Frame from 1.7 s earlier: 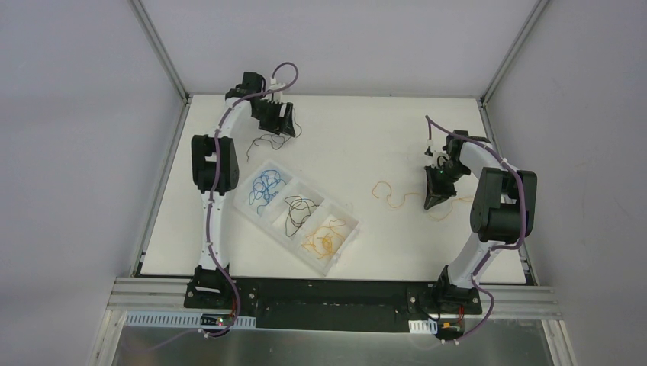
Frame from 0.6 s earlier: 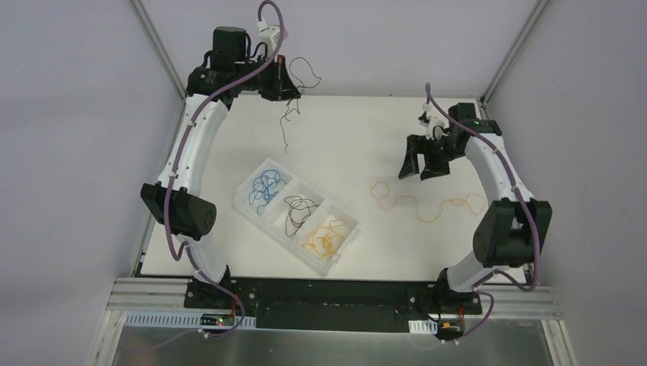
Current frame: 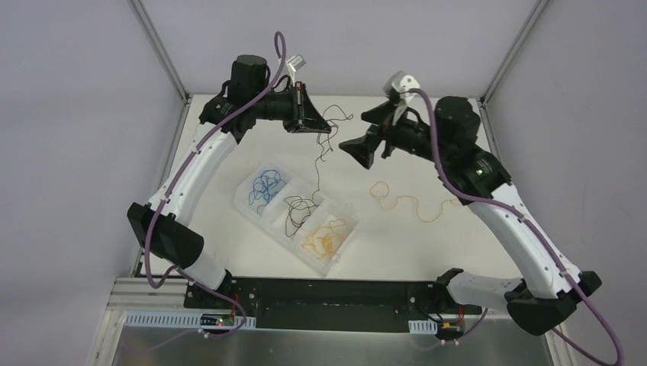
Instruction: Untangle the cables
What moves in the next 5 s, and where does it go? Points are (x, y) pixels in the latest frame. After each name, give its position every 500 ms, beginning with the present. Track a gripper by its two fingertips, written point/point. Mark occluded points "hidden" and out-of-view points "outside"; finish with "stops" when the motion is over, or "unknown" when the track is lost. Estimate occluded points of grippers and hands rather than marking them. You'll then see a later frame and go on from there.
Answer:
black cable: (327, 140) (326, 145) (317, 155) (301, 168) (285, 180) (281, 171) (287, 163) (290, 201) (294, 205) stops
robot's left gripper: (331, 127)/(331, 127) (338, 127)/(338, 127) (334, 132)/(335, 132) (310, 137)/(310, 138) (286, 150)/(287, 151) (277, 174)/(278, 175) (282, 150)/(283, 151) (286, 202)/(287, 202) (294, 213)/(294, 213) (291, 194)/(301, 201) (283, 164)/(302, 181)
robot's right gripper: (340, 143)/(361, 116) (311, 141)/(333, 111) (326, 145)/(326, 145) (325, 163)/(325, 163) (334, 173)/(352, 156) (366, 163)/(387, 151) (370, 166)/(392, 155) (373, 169)/(396, 160) (387, 168)/(411, 161) (397, 173)/(422, 169) (416, 198)/(438, 195)

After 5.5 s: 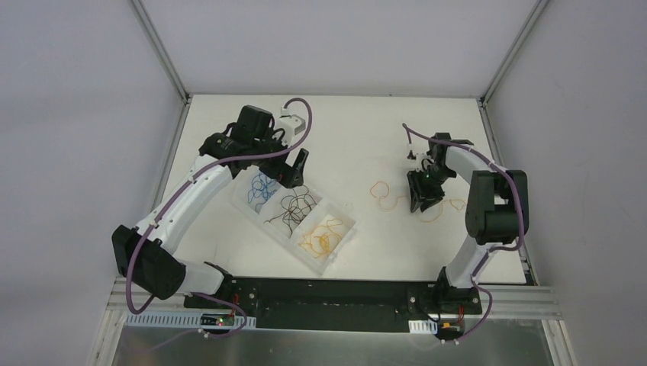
orange cable: (426, 203) (392, 174) (354, 170) (351, 155) (329, 152) (327, 171) (323, 191) (326, 199) (334, 197) (337, 192) (338, 189)
robot's left gripper: (280, 165)/(302, 182) (285, 151)/(304, 174) (332, 133)/(345, 162) (349, 146)/(358, 170) (347, 160)/(347, 161) (341, 162)/(341, 163) (330, 193)/(331, 194) (342, 186)/(343, 186) (358, 176)/(359, 176) (363, 170)/(364, 170) (360, 164)/(361, 164)
robot's right gripper: (413, 210)/(420, 209) (392, 166)/(392, 166) (356, 152)/(356, 152) (341, 132)/(341, 132) (365, 108)/(365, 108) (344, 185)/(344, 185) (370, 171)/(383, 173) (372, 179)/(386, 179) (351, 189)/(368, 173) (339, 183)/(351, 172) (347, 178)/(347, 178)

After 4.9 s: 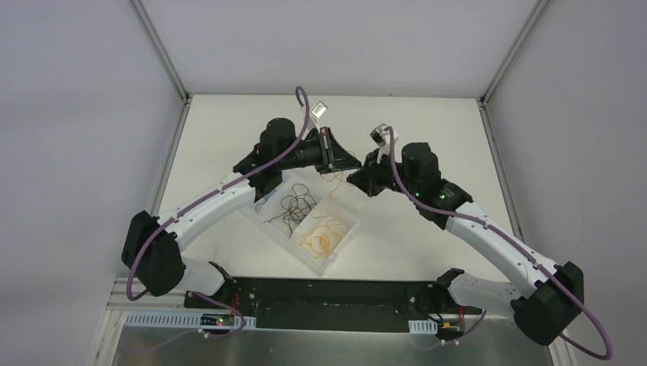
orange cable: (339, 186) (338, 199) (340, 209) (339, 213) (339, 215) (338, 216) (332, 222) (327, 230) stops
robot's left gripper: (361, 164)/(361, 163) (358, 184)/(358, 184) (355, 196)/(358, 195) (331, 199)/(344, 200) (312, 207)/(323, 219) (305, 201)/(313, 213) (279, 171)/(291, 171) (271, 159)/(281, 156) (270, 155)/(280, 152) (253, 143)/(272, 138) (236, 129)/(261, 124)
robot's right gripper: (347, 178)/(347, 178) (355, 194)/(355, 194) (358, 201)/(358, 201) (357, 204)/(357, 204) (362, 208)/(362, 208) (358, 208)/(358, 208) (340, 216)/(340, 216) (336, 230)/(336, 230) (330, 228)/(332, 226) (324, 217)/(334, 204) (374, 154)/(397, 147)

